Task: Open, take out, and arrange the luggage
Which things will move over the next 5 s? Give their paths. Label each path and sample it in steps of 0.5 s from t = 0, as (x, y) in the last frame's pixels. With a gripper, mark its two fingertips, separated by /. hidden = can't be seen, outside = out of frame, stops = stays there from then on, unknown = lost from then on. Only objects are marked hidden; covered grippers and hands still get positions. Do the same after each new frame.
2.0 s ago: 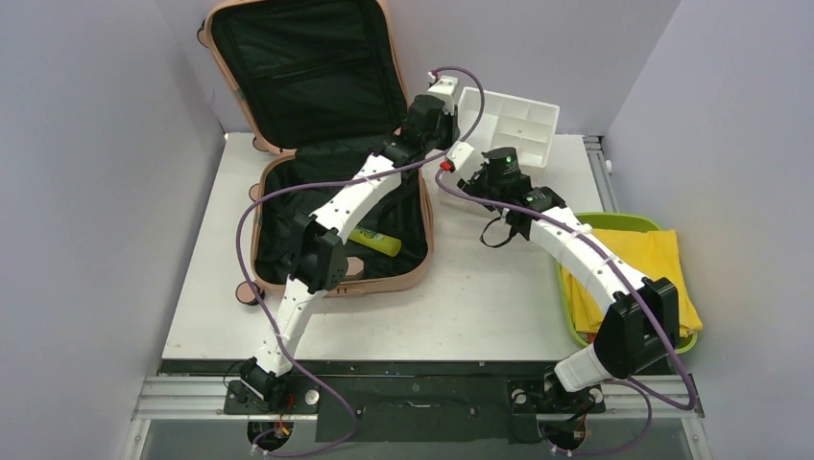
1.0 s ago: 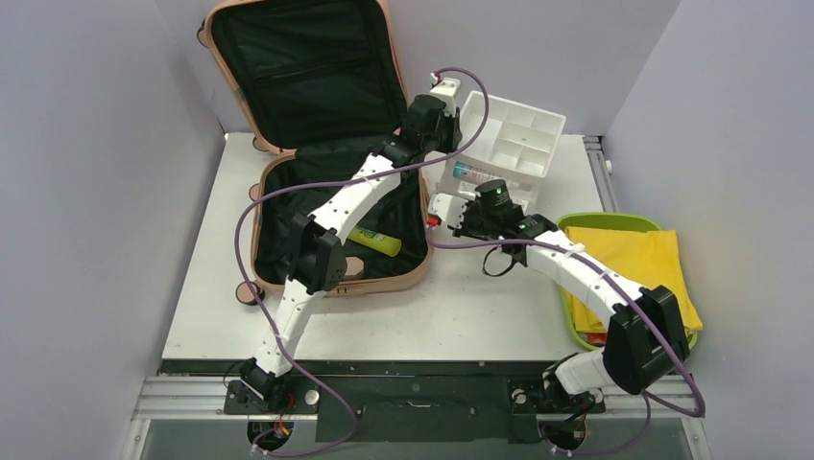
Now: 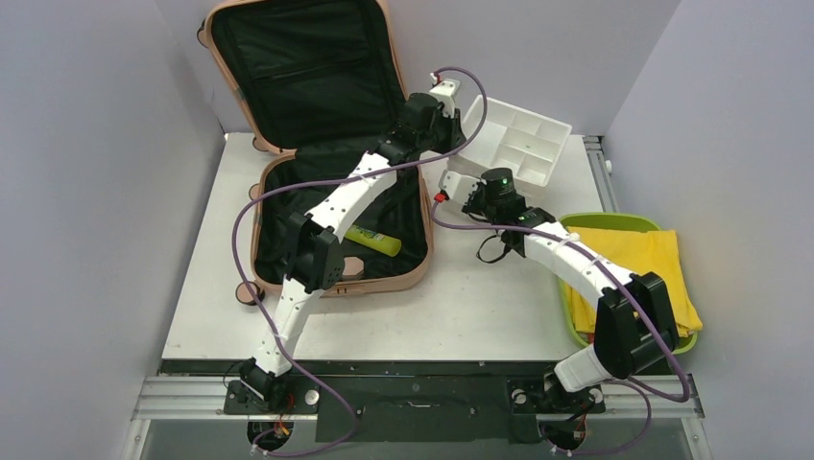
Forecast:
left gripper: (463, 146)/(459, 135) (464, 145)/(460, 133) (473, 151)/(468, 138) (454, 157)/(447, 147) (442, 163)/(432, 156) (457, 170)/(447, 161) (470, 174)/(459, 164) (468, 164)/(458, 156) (455, 168)/(446, 159) (460, 171)/(451, 161) (465, 170)/(456, 160)
right gripper: (469, 207)/(476, 202) (469, 203)/(476, 198) (486, 193)/(492, 188) (528, 194)/(534, 187) (563, 193)/(568, 184) (561, 182)/(567, 175) (557, 175)/(563, 168) (547, 172)/(554, 164) (541, 181)/(548, 175) stops

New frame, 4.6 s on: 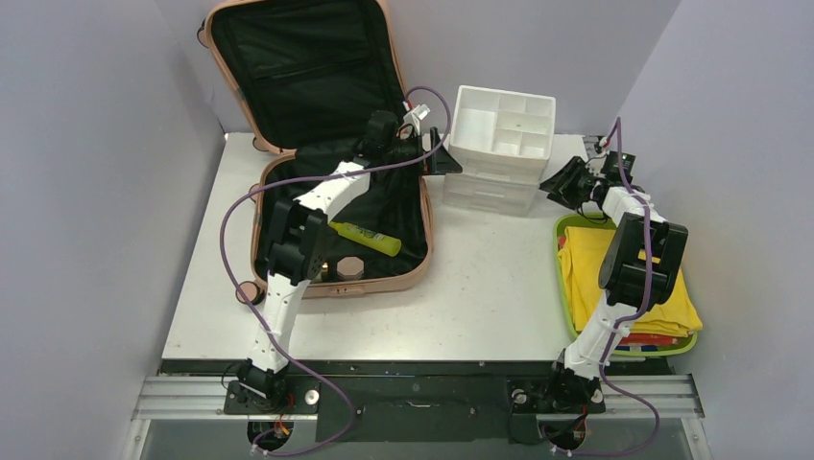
clear plastic drawer: (492, 186) (499, 183) (501, 189) (501, 193) (500, 192) (502, 193) (502, 199) stops
left gripper: (462, 172)/(453, 161) (467, 169)/(457, 160) (466, 175)/(455, 165) (464, 180)/(454, 170) (463, 182)/(454, 172) (468, 187)/(459, 176) (469, 188)/(460, 178) (439, 174)/(430, 166) (330, 198)/(315, 195) (300, 217)/(292, 212) (279, 234)/(276, 225)
right gripper: (539, 187)/(547, 180) (546, 182)/(552, 174) (547, 194)/(553, 187) (545, 201)/(552, 193) (543, 196)/(550, 189) (539, 192)/(546, 184) (536, 203)/(543, 194) (552, 198)/(559, 190) (509, 209)/(485, 187) (502, 208)/(480, 190) (497, 208)/(480, 194)

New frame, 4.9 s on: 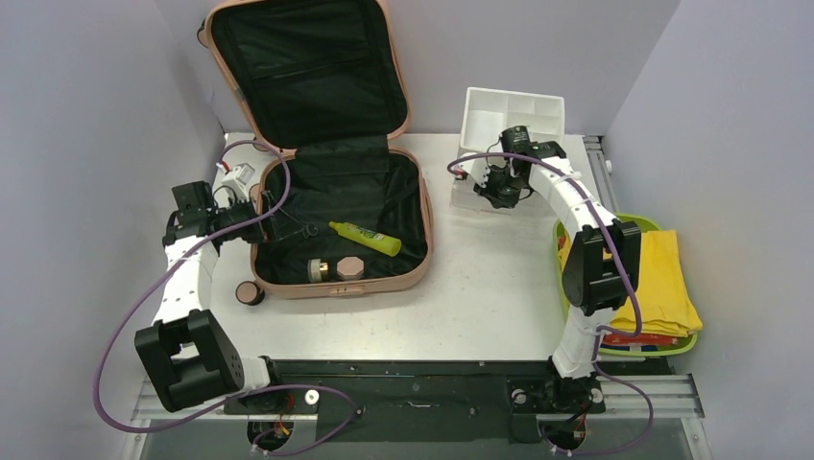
yellow bottle: (368, 239) (368, 239) (368, 239) (368, 239) (368, 239) (368, 239) (368, 239) (369, 238) (388, 200) (454, 197) (510, 211)
left gripper: (279, 234)/(276, 225) (279, 234)/(276, 225) (277, 235)/(275, 226) (277, 235)/(275, 226) (329, 231)/(334, 217) (310, 229)/(312, 217) (279, 235)/(277, 225) (271, 243)/(268, 234) (271, 246)/(268, 237) (273, 251)/(269, 242) (276, 253)/(272, 245)
right gripper: (497, 207)/(480, 193) (496, 216)/(480, 202) (497, 226)/(483, 215) (499, 231)/(483, 220) (512, 226)/(481, 206) (442, 217)/(413, 198) (378, 225)/(360, 208) (374, 245)/(363, 228) (393, 211)/(384, 194) (461, 210)/(450, 193) (516, 226)/(501, 209)

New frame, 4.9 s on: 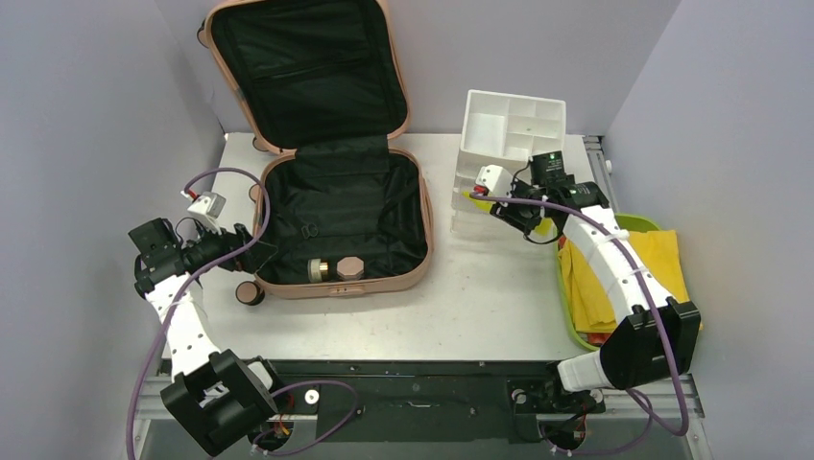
yellow bottle: (510, 212) (510, 206) (509, 201) (504, 204) (501, 206) (501, 203) (502, 198) (504, 194) stops
clear plastic drawer: (502, 207) (502, 207) (502, 207) (502, 207) (502, 207) (502, 205) (502, 201) (501, 197) (501, 197) (502, 195) (505, 190)
right gripper: (516, 227)/(501, 210) (515, 220)/(501, 203) (513, 214)/(499, 198) (516, 214)/(493, 196) (502, 246)/(486, 211) (480, 267)/(485, 220) (476, 232)/(494, 205) (472, 200)/(501, 190) (485, 209)/(501, 203) (495, 210)/(502, 207) (500, 200)/(508, 197)

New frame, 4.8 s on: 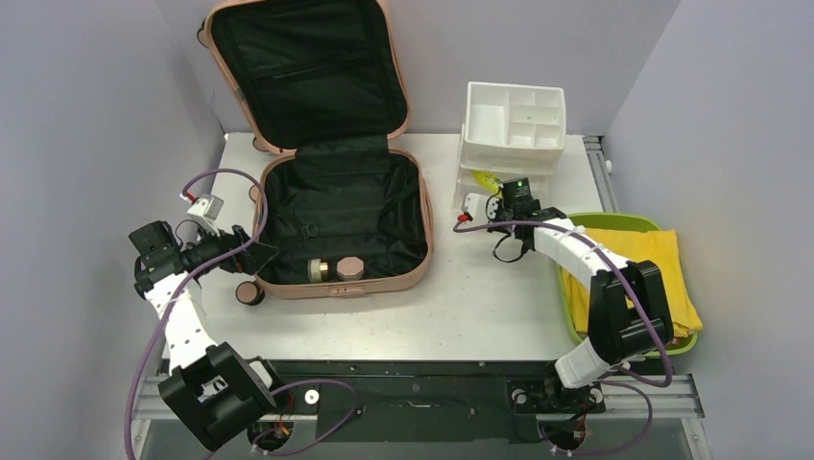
yellow bottle: (505, 191) (507, 187) (510, 185) (514, 182) (514, 182) (511, 176) stops
clear plastic drawer: (505, 191) (506, 188) (507, 186) (509, 183) (509, 183) (509, 179) stops
left gripper: (279, 254)/(273, 247) (279, 254)/(273, 247) (279, 254)/(273, 247) (279, 254)/(273, 247) (279, 254)/(273, 247) (279, 254)/(273, 247) (279, 254)/(273, 247) (279, 254)/(274, 247) (291, 251)/(287, 242) (372, 226)/(369, 215) (458, 204)/(449, 195)
right gripper: (497, 201)/(505, 198) (506, 197)/(514, 194) (491, 199)/(499, 196) (503, 191)/(511, 188) (491, 194)/(499, 192) (487, 188)/(494, 186) (485, 182)/(493, 179) (490, 175)/(497, 173) (499, 180)/(503, 174) (551, 190)/(549, 170) (574, 172)/(588, 156)

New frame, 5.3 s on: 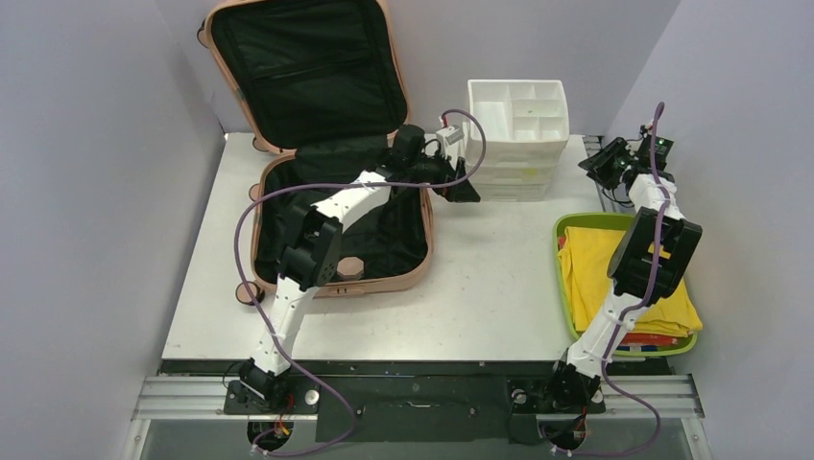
right gripper: (579, 166)/(588, 160) (574, 169)/(582, 162) (566, 166)/(573, 158) (564, 172)/(571, 164) (556, 179)/(563, 172) (551, 185)/(558, 178) (552, 184)/(558, 177) (553, 180)/(560, 172) (552, 180)/(557, 172) (546, 191)/(552, 183) (546, 193)/(551, 186)

